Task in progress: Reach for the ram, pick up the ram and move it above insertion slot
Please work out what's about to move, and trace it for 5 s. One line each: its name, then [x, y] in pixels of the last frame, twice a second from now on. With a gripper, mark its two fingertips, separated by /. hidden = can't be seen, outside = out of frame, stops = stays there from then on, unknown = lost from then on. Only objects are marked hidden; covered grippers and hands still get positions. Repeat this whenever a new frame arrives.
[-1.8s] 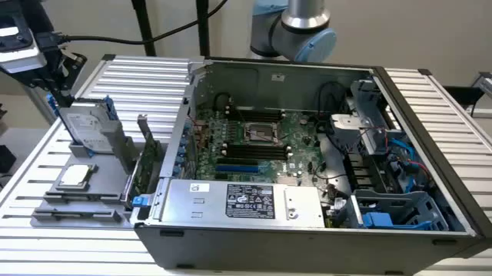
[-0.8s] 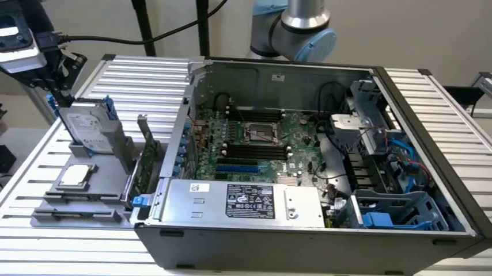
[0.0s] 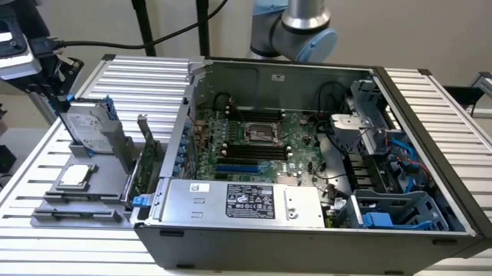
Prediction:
gripper: [66, 108]/[66, 108] [61, 117]/[61, 117] [57, 128]/[57, 128] [54, 139]/[53, 139] [52, 149]/[52, 149] [51, 158]/[51, 158] stops

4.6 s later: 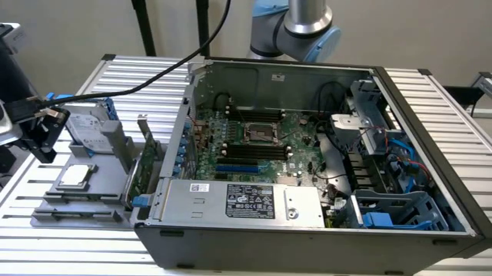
gripper: [51, 158]/[50, 158] [50, 159]/[50, 159] [50, 159]/[50, 159] [50, 160]/[50, 160] [50, 160]/[50, 160] [51, 161]/[50, 162] [51, 162]/[51, 163] [52, 164]/[51, 164] [52, 165]/[52, 165] stops

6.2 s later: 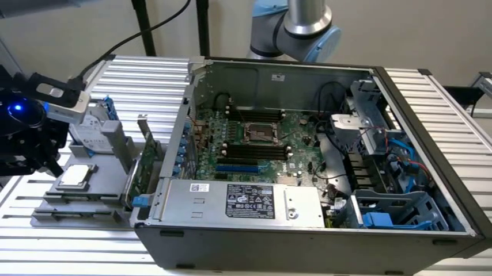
gripper: [56, 173]/[55, 173] [56, 174]/[56, 174] [56, 175]/[56, 175] [57, 176]/[56, 176] [56, 176]/[56, 177] [55, 179]/[55, 179] [55, 183]/[55, 184] [61, 180]/[55, 190] [62, 182]/[54, 196] [64, 187]/[55, 201] [66, 191]/[58, 206]

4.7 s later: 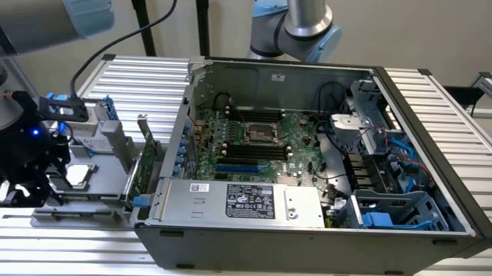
gripper: [64, 189]/[56, 203] [67, 193]/[60, 207] [70, 196]/[64, 210] [73, 199]/[67, 213] [75, 201]/[69, 216] [76, 204]/[70, 218] [78, 206]/[72, 220] [80, 208]/[74, 222] [80, 208]/[74, 222] [80, 208]/[74, 222] [79, 212]/[76, 218]

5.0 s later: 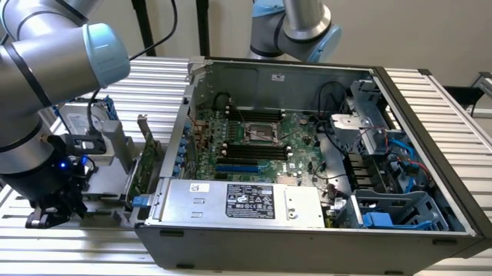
green RAM stick: [76, 214] [76, 214] [76, 214] [76, 214] [76, 214] [76, 214] [73, 212] [69, 209] [64, 204] [59, 198] [56, 190]
gripper: [79, 212]/[76, 218] [80, 213]/[77, 219] [79, 215]/[78, 217] [79, 215]/[78, 217] [79, 215]/[78, 217] [79, 215]/[78, 217] [78, 214]/[77, 216] [75, 210]/[74, 212] [70, 205]/[69, 207] [65, 198]/[64, 200] [62, 191]/[60, 193]

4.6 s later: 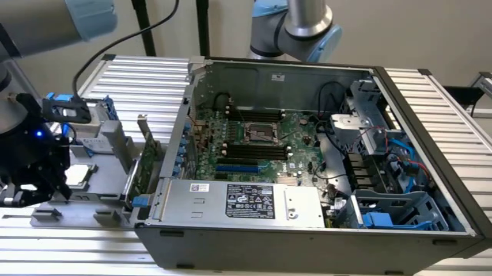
green RAM stick: [58, 196] [55, 189] [54, 180] [54, 170] [54, 161] [58, 150] [66, 139] [77, 129] [92, 122] [107, 116] [124, 112]
gripper: [64, 196]/[63, 198] [61, 189]/[60, 191] [61, 181]/[60, 183] [61, 172]/[60, 174] [62, 162]/[61, 164] [67, 151]/[66, 154] [77, 141]/[75, 143] [87, 129]/[86, 131] [100, 119]/[99, 121] [117, 113]/[116, 115] [136, 113]/[136, 115]

